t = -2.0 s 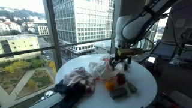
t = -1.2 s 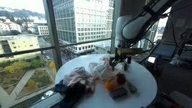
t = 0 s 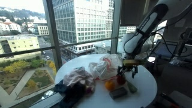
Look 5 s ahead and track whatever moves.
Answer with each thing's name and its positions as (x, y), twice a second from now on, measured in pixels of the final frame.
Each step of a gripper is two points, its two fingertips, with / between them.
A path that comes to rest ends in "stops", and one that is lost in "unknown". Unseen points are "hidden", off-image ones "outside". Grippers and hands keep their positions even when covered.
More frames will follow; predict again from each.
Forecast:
red apple: (121, 79) (121, 79) (120, 80) (121, 81) (120, 76) (117, 61) (113, 56) (110, 58) (107, 60) hidden hidden
green leafy vegetable toy: (131, 87) (130, 87) (129, 86) (129, 87) (128, 82) (123, 67) (118, 62) (113, 65) (109, 67) (109, 70) hidden
gripper: (132, 78)/(122, 78) (127, 78)/(118, 79) (123, 80)/(119, 80) (123, 81)/(122, 81) (123, 78)/(121, 78) (118, 60)/(117, 60) (116, 50)/(114, 50) (113, 58)/(112, 58) (111, 61)/(107, 61) (120, 65)/(110, 66) (121, 77)/(111, 79)

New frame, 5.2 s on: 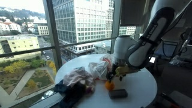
orange: (110, 85) (110, 84) (110, 83) (111, 79) (111, 69) hidden hidden hidden hidden (106, 71) hidden
gripper: (120, 80)/(110, 83) (115, 85)/(106, 87) (112, 86)/(107, 88) (115, 86)/(110, 88) (114, 76)/(108, 78) (117, 57)/(111, 57) (118, 56)/(113, 56) (115, 63)/(110, 63) (110, 65)/(105, 66) (106, 72)/(100, 72) (112, 72)/(102, 73)

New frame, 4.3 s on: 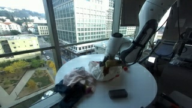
green leafy vegetable toy: (106, 71) (107, 72) (108, 73) (109, 73) stops
dark gray rectangular case: (118, 94) (118, 94) (118, 94) (118, 94) (118, 94) (118, 94) (118, 94) (118, 93) (117, 91) (116, 84) (114, 72)
gripper: (107, 69)/(102, 70) (109, 73)/(100, 75) (114, 72)/(104, 74) (123, 82)/(115, 88) (125, 74)/(121, 81) (122, 77)/(123, 84) (120, 84)/(123, 92) (119, 88)/(121, 96) (119, 90)/(120, 95) (119, 85)/(116, 89) (117, 73)/(112, 75)

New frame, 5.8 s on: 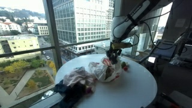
dark gray rectangular case: (113, 60) (111, 65) (109, 69) (110, 72) stops
gripper: (115, 60)/(110, 60) (111, 64)/(106, 64) (112, 65)/(104, 66) (112, 63)/(104, 64) (119, 57)/(109, 56) (130, 54)/(121, 52) (132, 59)/(123, 57) (129, 61)/(122, 59) (127, 62)/(120, 60) (127, 64)/(120, 62) (127, 65)/(121, 64)

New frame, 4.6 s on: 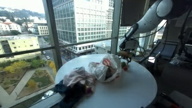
green pear: (123, 64) (124, 63) (124, 61) (122, 54) (114, 53) (111, 58) (111, 63) (113, 69) (114, 74) (117, 78) (117, 78)
gripper: (127, 65)/(120, 63) (127, 65)/(121, 64) (129, 61)/(123, 61) (126, 53)/(120, 53) (119, 48)/(112, 49) (113, 51)/(105, 53) (116, 59)/(109, 60) (114, 68)/(108, 69) (114, 63)/(105, 65) (120, 57)/(111, 56) (126, 61)/(117, 58)

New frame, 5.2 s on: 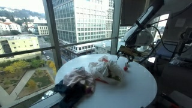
gripper: (127, 64)/(118, 60) (130, 66)/(122, 62) (128, 67)/(121, 64) (128, 69)/(121, 66) (127, 70)/(120, 67) (127, 71)/(121, 67) (128, 71)/(124, 69) (126, 70)/(125, 69) (126, 70)/(124, 69) (129, 70)/(124, 68) (133, 70)/(127, 67)

